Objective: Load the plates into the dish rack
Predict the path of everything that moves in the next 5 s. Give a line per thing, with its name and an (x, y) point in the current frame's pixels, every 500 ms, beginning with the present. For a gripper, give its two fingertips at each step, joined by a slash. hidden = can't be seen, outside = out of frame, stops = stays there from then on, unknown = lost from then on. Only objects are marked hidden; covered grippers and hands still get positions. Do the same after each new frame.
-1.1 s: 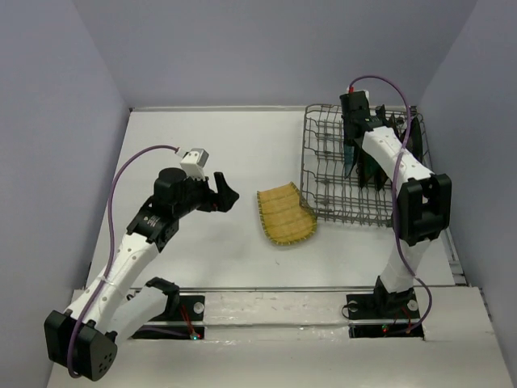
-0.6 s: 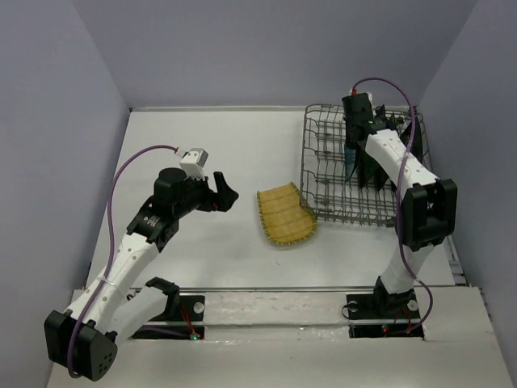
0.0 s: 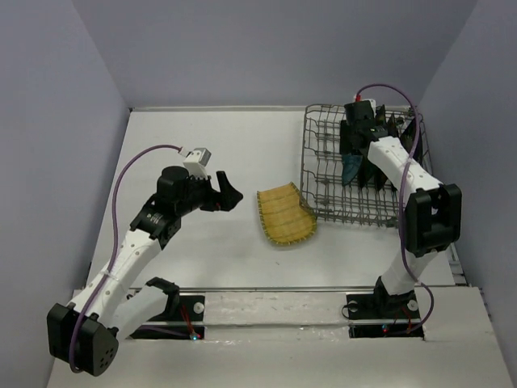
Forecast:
yellow woven bamboo plate: (285, 214) (285, 214) (286, 214) (279, 213) (258, 212) (265, 208) (261, 211) (262, 205) (263, 201) stops
robot's left gripper: (220, 193)/(242, 195) (247, 211)/(266, 211) (255, 216)/(266, 214) (261, 205)/(262, 205) (235, 203)/(236, 203) (245, 197)/(245, 197) (230, 189)/(251, 196) (192, 179)/(221, 183) (218, 197)/(244, 199) (221, 214)/(240, 208) (234, 202)/(234, 202)
robot's right gripper: (352, 149)/(373, 149) (355, 132)/(382, 137) (330, 146)/(354, 149) (320, 150)/(343, 151) (280, 179)/(298, 172) (273, 193)/(285, 181) (273, 192)/(274, 191) (309, 119)/(309, 119) (291, 156)/(291, 156) (286, 174)/(292, 171) (275, 181)/(289, 174)

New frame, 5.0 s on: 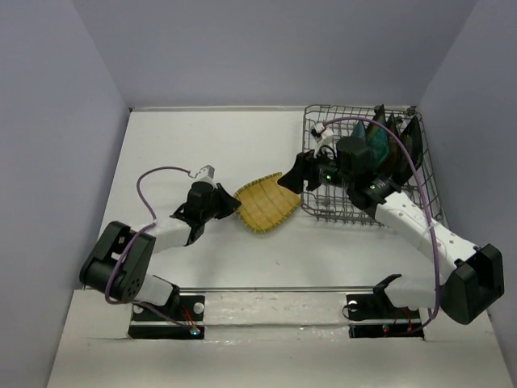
yellow woven bamboo plate: (267, 202) (242, 180) (248, 182) (253, 173) (305, 142) (335, 137) (333, 146) stops
robot's left gripper: (237, 201)/(238, 201) (210, 185)/(211, 184) (214, 185)/(215, 184) (214, 185)/(224, 184) (199, 175)/(221, 176) (187, 178)/(214, 182) (191, 180)/(219, 186) (191, 180)/(218, 185) (191, 180)/(218, 185) (188, 179)/(215, 183) (186, 176)/(214, 179)
robot's right gripper: (277, 181)/(289, 174) (271, 183)/(288, 177) (267, 189)/(278, 188) (261, 182)/(261, 182) (318, 143)/(319, 143) (355, 151)/(355, 151) (350, 154)/(350, 154) (343, 156)/(344, 156) (335, 159)/(346, 164) (329, 142)/(353, 153) (336, 129)/(363, 135)

